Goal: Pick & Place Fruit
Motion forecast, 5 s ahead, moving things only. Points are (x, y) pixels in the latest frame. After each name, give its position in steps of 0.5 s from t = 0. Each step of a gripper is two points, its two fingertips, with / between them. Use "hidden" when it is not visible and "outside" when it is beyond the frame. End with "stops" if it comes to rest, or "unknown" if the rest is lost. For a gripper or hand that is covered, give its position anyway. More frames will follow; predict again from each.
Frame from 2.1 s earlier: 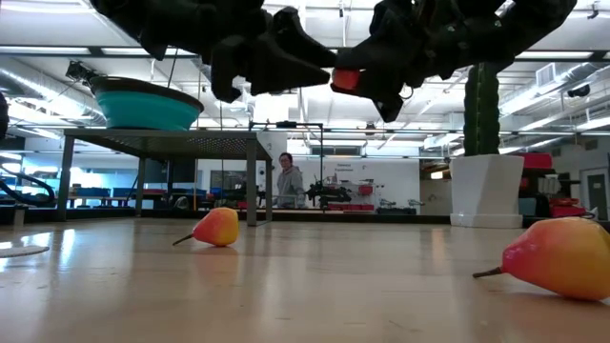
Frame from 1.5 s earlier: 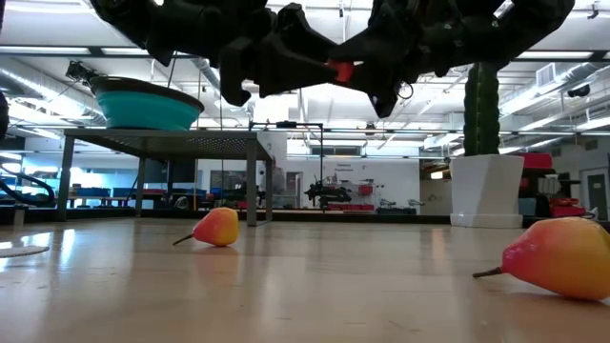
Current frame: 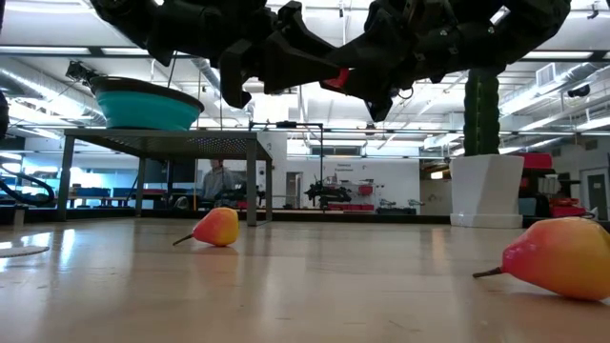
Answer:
small round red fruit: (335, 75) (302, 126) (269, 177) (233, 218) (196, 219) (201, 219) hidden (194, 220) (205, 219) stops
robot's left gripper: (345, 57)/(339, 69) (345, 56)/(339, 68) (343, 65)/(337, 77) (305, 116)/(303, 121) (245, 179)/(244, 181) (215, 201)/(209, 206) (223, 188)/(223, 187) (218, 192)/(213, 197) (207, 193)/(201, 198) (210, 196)/(207, 199) (220, 211)/(222, 220)
robot's right gripper: (322, 64)/(320, 84) (321, 56)/(317, 76) (319, 47)/(315, 70) (324, 40)/(317, 64) (326, 39)/(318, 63) (327, 45)/(319, 68) (328, 48)/(320, 71) (328, 49)/(320, 72) (326, 52)/(319, 74) (326, 53)/(319, 75) (327, 57)/(320, 79)

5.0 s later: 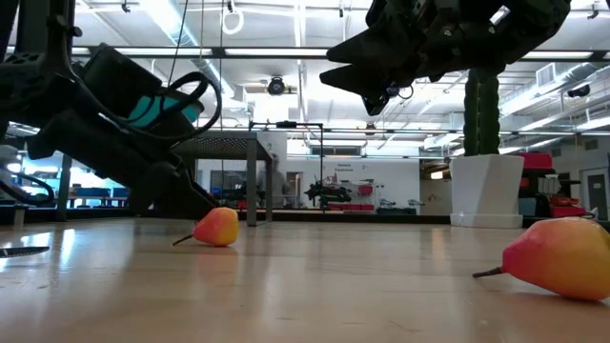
small round red fruit: (207, 219) (207, 219) (207, 219) (206, 219) (206, 219) (206, 219) (206, 208) (209, 154) (211, 73) hidden hidden
robot's left gripper: (220, 211)/(222, 220) (217, 223)/(217, 232) (215, 225)/(216, 233) (215, 228)/(215, 232) (216, 228)/(216, 231) (217, 229)/(215, 230) (217, 228)/(214, 229) (228, 170)/(224, 167) (225, 72)/(223, 65) (212, 36)/(219, 37) (178, 63)/(187, 66)
robot's right gripper: (327, 57)/(320, 79) (326, 59)/(320, 80) (326, 59)/(320, 80) (326, 59)/(320, 80) (326, 59)/(320, 80) (326, 60)/(320, 81) (326, 60)/(320, 81) (326, 60)/(320, 81) (326, 60)/(320, 81) (323, 65)/(319, 85) (325, 71)/(321, 90)

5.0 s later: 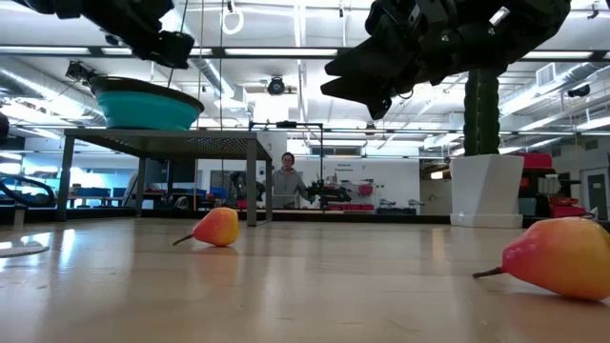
red and yellow pear: (215, 227) (215, 227) (215, 227) (215, 227) (215, 227) (215, 227) (215, 227) (215, 227) (212, 226) (207, 225) (202, 225)
robot's left gripper: (178, 63)/(187, 66) (172, 83)/(184, 87) (212, 62)/(218, 58) (234, 24)/(229, 13) (246, 41)/(247, 35) (243, 40)/(246, 34) (244, 37)/(246, 31) (244, 35)/(247, 28) (246, 32)/(247, 24) (245, 33)/(247, 25) (243, 45)/(243, 34)
robot's right gripper: (325, 71)/(321, 90) (324, 68)/(320, 87) (325, 71)/(321, 90) (325, 82)/(323, 99) (314, 70)/(311, 88) (263, 99)/(266, 111) (230, 145)/(236, 154) (230, 178)/(237, 182) (213, 202)/(222, 204) (213, 219)/(222, 219) (199, 226)/(213, 225)

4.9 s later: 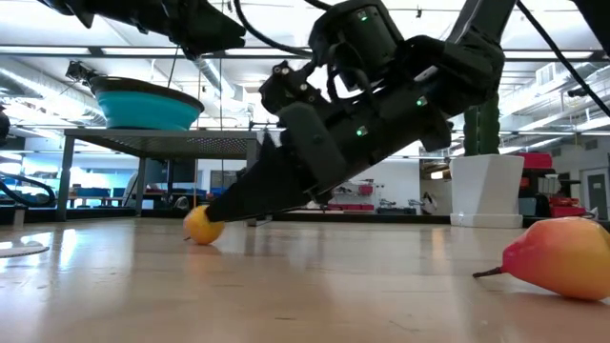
red and yellow pear: (203, 225) (197, 225) (190, 225) (184, 225) (186, 225) (187, 226) (181, 226) (176, 207) (177, 159) (176, 115) (167, 92)
robot's left gripper: (244, 42)/(244, 32) (242, 46)/(242, 35) (241, 29)/(235, 15) (219, 86)/(195, 72) (202, 179)/(141, 170) (203, 223)/(135, 227) (210, 238)/(156, 248) (200, 242)/(164, 250) (191, 220)/(168, 225) (204, 85)/(194, 85) (191, 37)/(195, 37)
robot's right gripper: (208, 217)/(221, 218) (191, 242)/(208, 239) (202, 177)/(216, 182) (304, 174)/(302, 179) (439, 126)/(418, 140) (438, 143)/(418, 152) (427, 138)/(409, 148) (422, 137)/(405, 146) (422, 137)/(405, 146) (417, 133)/(402, 144) (412, 131)/(397, 141)

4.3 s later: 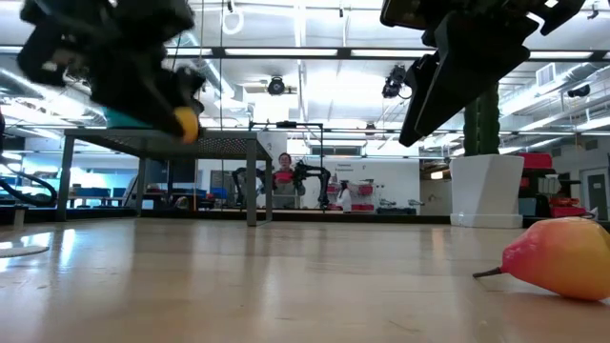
red and yellow pear: (179, 125) (171, 101) (162, 78) (155, 59) hidden hidden hidden hidden hidden hidden hidden
robot's left gripper: (199, 137)/(183, 136) (197, 39)/(197, 39) (176, 54)/(184, 55) (154, 70)/(167, 73) (186, 54)/(198, 49) (229, 18)/(223, 3) (245, 31)/(244, 20) stops
robot's right gripper: (420, 135)/(404, 145) (412, 132)/(398, 142) (409, 129)/(395, 139) (405, 126)/(392, 137) (406, 126)/(393, 138) (489, 123)/(455, 150) (597, 182)/(561, 185) outside outside outside outside

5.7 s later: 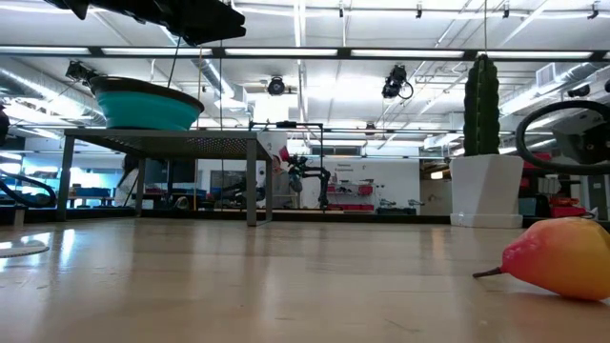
oval yellow-brown fruit: hidden (564, 152) (401, 57) (310, 29) (306, 29) (303, 32) (286, 32) (267, 26) (260, 21) (258, 23) (256, 26)
robot's left gripper: (244, 31)/(243, 20) (245, 29)/(243, 18) (247, 11)/outside (245, 27)/(227, 15) (256, 1)/(229, 21) outside/(261, 38) outside/(261, 36) outside/(260, 31) outside/(262, 38) outside/(266, 24) outside/(266, 26)
robot's right gripper: outside (584, 184)/(558, 169) (393, 78)/(397, 82) (295, 45)/(307, 61) (292, 28)/(302, 60) (292, 41)/(304, 72) (264, 13)/(279, 52) (246, 18)/(262, 58) (239, 1)/(255, 46) stops

